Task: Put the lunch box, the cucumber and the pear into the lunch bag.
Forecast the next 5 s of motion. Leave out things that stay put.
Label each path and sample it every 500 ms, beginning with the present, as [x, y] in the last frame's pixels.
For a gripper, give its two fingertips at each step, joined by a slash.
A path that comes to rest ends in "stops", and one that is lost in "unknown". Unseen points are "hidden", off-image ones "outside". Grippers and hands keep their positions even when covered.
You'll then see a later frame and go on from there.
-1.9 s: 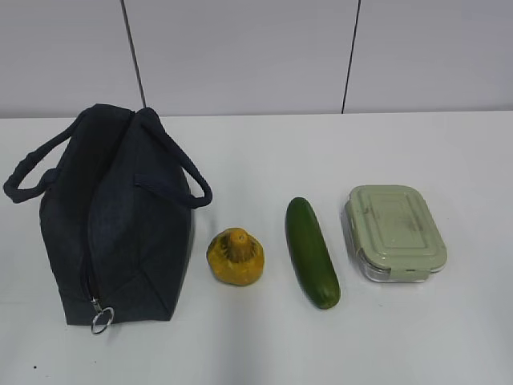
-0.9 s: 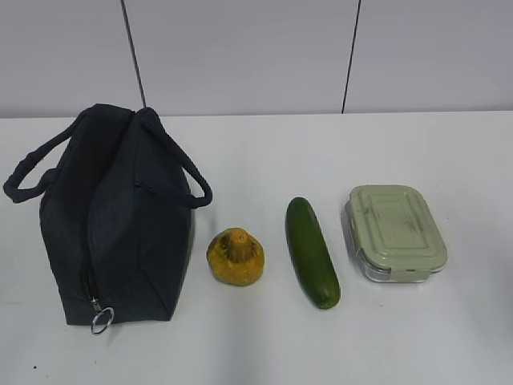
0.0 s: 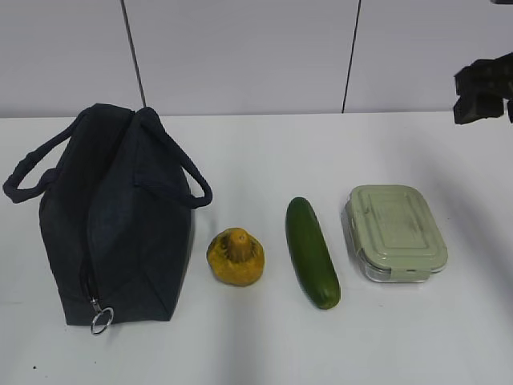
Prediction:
lunch box with green lid: [394, 233] [394, 233] [394, 233] [394, 233] [394, 233] [394, 233] [394, 233] [394, 233] [392, 233] [387, 233] [387, 222]
robot's right gripper: [459, 117]/[506, 114] [451, 112]/[481, 122] [447, 145]/[465, 160] [433, 220]/[450, 234] [418, 196]/[431, 212] [420, 203]/[434, 219] [426, 218]/[446, 236] [405, 224]/[425, 243] [403, 228]/[416, 243] [403, 229]/[415, 242] [404, 214]/[416, 226]

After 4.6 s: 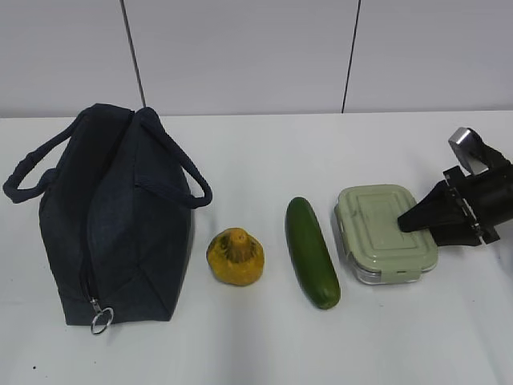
dark blue lunch bag: [115, 217] [115, 217] [115, 217] [117, 216] [118, 216] [119, 216] [132, 217] [145, 218] [149, 218] [149, 215] [150, 212]
lunch box with green lid: [386, 233] [388, 217] [387, 210] [385, 201] [383, 191] [381, 182] [331, 142] [280, 101] [199, 62] [146, 47] [138, 65]
robot's left gripper: outside outside outside outside/[15, 200] [28, 228]/[52, 219] [60, 237]/[60, 237] [79, 211]/[79, 211] [143, 229]/[143, 229] [142, 226]/[142, 226] [134, 214]/[134, 214] [123, 206]/[123, 206]
robot's right gripper: [403, 228]/[415, 241] [404, 212]/[416, 224] [402, 205]/[415, 218] [397, 191]/[409, 205] [397, 189]/[408, 203] [396, 178]/[407, 193] [380, 135]/[391, 152] [300, 104]/[310, 124] [232, 47]/[244, 73] [175, 20]/[189, 50] [161, 56]/[174, 85]

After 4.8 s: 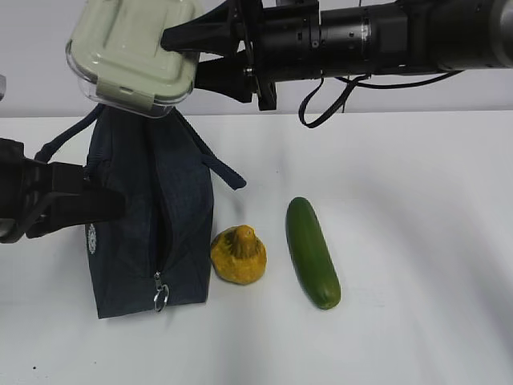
lunch box with green lid: [135, 51] [144, 94] [181, 152] [170, 186] [168, 204] [164, 215] stops
green cucumber: [312, 253] [312, 253] [312, 253] [312, 253] [312, 253] [312, 253] [312, 253] [312, 253] [313, 253] [313, 253] [315, 242]
robot's left gripper: [123, 206]/[123, 206] [122, 209]/[122, 209] [120, 213]/[120, 213] [120, 215]/[120, 215] stops
robot's right gripper: [166, 39]/[179, 69] [168, 92]/[181, 116] [198, 147]/[215, 162] [177, 179]/[200, 186] [163, 203]/[186, 208] [145, 183]/[181, 191] [201, 135]/[235, 131] [268, 136]/[302, 126] [296, 235]/[329, 222] [296, 263]/[327, 251] [300, 255]/[325, 243]

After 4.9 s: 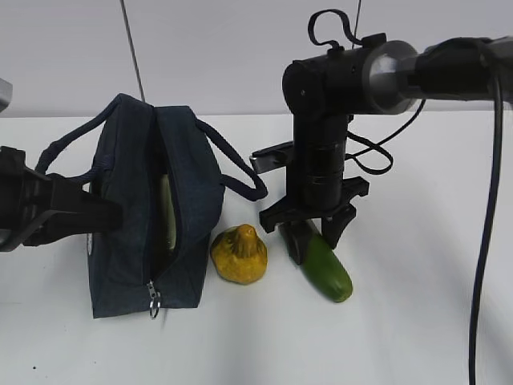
green cucumber: [314, 253] [314, 183] [232, 142] [171, 129] hidden hidden hidden hidden hidden hidden hidden
robot's right gripper: [299, 260]/[324, 249] [300, 188]/[324, 175] [229, 94]/[258, 93] [147, 135]/[176, 145] [144, 160]/[180, 170] [165, 95]/[201, 97] [247, 52]/[283, 38] [297, 128]/[334, 112] [289, 230]/[320, 218] [241, 238]/[266, 222] [236, 246]/[262, 233]

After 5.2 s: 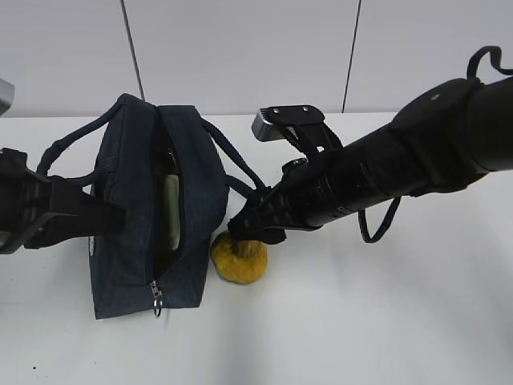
yellow pear: [239, 255] [239, 256] [248, 258] [264, 262] [271, 252] [228, 170] [188, 108] [161, 151] [168, 195] [167, 204] [172, 200]
robot's right gripper: [231, 235]/[257, 223] [228, 245]/[253, 234] [235, 246]/[249, 240] [255, 265]/[267, 256] [293, 253]/[304, 243] [296, 163]/[311, 152] [196, 94]/[212, 91] [169, 140]/[185, 137] [153, 126]/[183, 122] [188, 128]/[223, 127] [192, 166]/[223, 165]

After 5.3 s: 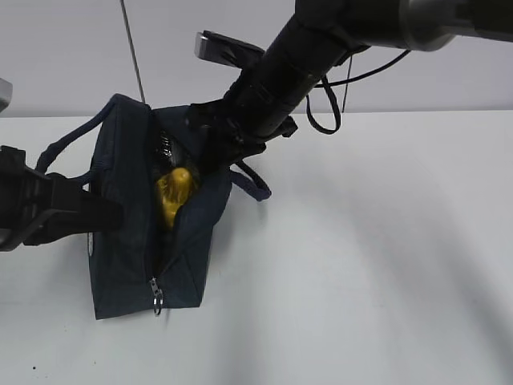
dark blue lunch bag: [155, 207] [172, 190] [239, 176] [258, 183] [259, 189] stops
lunch box with green lid: [160, 220] [170, 211] [235, 195] [255, 198] [256, 202] stops
yellow pear: [176, 198] [199, 192] hidden [278, 174] [273, 181] stops
robot's left gripper: [121, 217]/[121, 217] [126, 184]/[126, 184] [167, 169]/[167, 169] [212, 203]/[212, 203] stops
robot's right gripper: [202, 167]/[209, 167] [244, 148]/[244, 148] [315, 117]/[315, 117] [303, 132]/[307, 130] [280, 154]/[316, 141] [288, 99]/[324, 86] [332, 95]/[371, 79] [358, 190]/[390, 180] [372, 252]/[393, 249] [405, 206]/[425, 209] [372, 188]/[387, 194]

